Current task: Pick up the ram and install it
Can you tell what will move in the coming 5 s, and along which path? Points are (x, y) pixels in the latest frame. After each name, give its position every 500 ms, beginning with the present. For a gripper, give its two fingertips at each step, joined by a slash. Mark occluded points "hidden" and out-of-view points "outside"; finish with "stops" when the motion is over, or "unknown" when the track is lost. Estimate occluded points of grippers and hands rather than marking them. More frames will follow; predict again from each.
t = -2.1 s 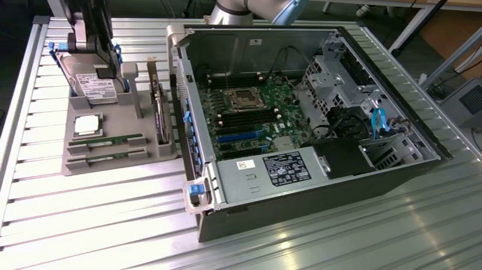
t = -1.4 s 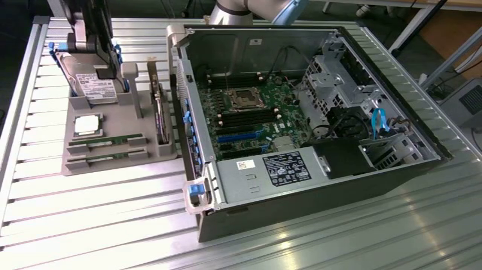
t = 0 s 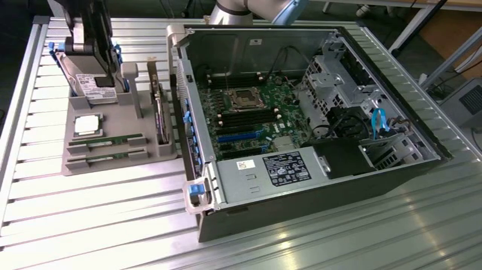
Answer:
black two-finger gripper: (105, 86)/(105, 76) (105, 88)/(105, 78) (105, 90)/(106, 80) (105, 92)/(106, 81) (106, 92)/(106, 82) (106, 93)/(107, 83) (106, 94)/(107, 84) (107, 96)/(107, 85) stops

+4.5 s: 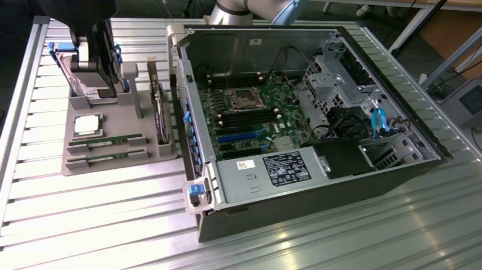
black two-finger gripper: (108, 97)/(108, 87) (108, 98)/(109, 88) (108, 99)/(109, 89) (108, 100)/(109, 90) (108, 101)/(109, 91) (109, 102)/(110, 92) (109, 103)/(110, 93) (110, 104)/(111, 94) stops

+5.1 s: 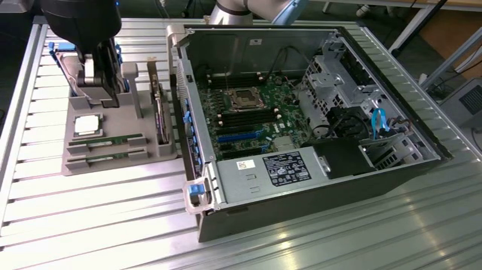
black two-finger gripper: (111, 107)/(111, 97) (111, 108)/(111, 98) (111, 109)/(112, 99) (111, 110)/(112, 100) (112, 112)/(112, 102) (112, 114)/(113, 103) (112, 116)/(113, 105) (112, 118)/(113, 107) (112, 120)/(113, 109) stops

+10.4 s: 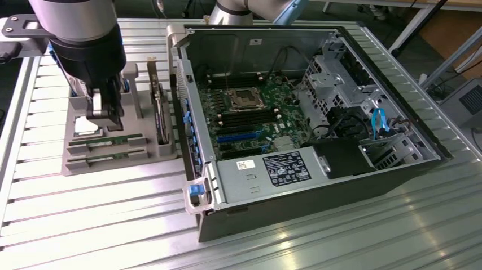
black two-finger gripper: (115, 130)/(116, 119) (116, 131)/(116, 120) (116, 132)/(117, 121) (116, 133)/(117, 122) (117, 134)/(117, 123) (117, 135)/(118, 124) (117, 136)/(118, 125) (117, 137)/(118, 126) (117, 138)/(117, 127) (116, 140)/(117, 128) (115, 142)/(116, 130)

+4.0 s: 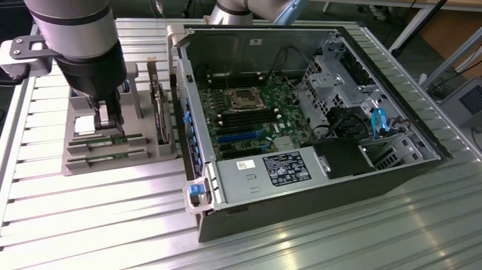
black two-finger gripper: (117, 138)/(117, 127) (116, 140)/(117, 128) (115, 142)/(116, 130) (114, 144)/(115, 132) (115, 147)/(115, 135) (115, 149)/(116, 137) (116, 151)/(117, 139) (116, 152)/(117, 140) (116, 154)/(117, 142) stops

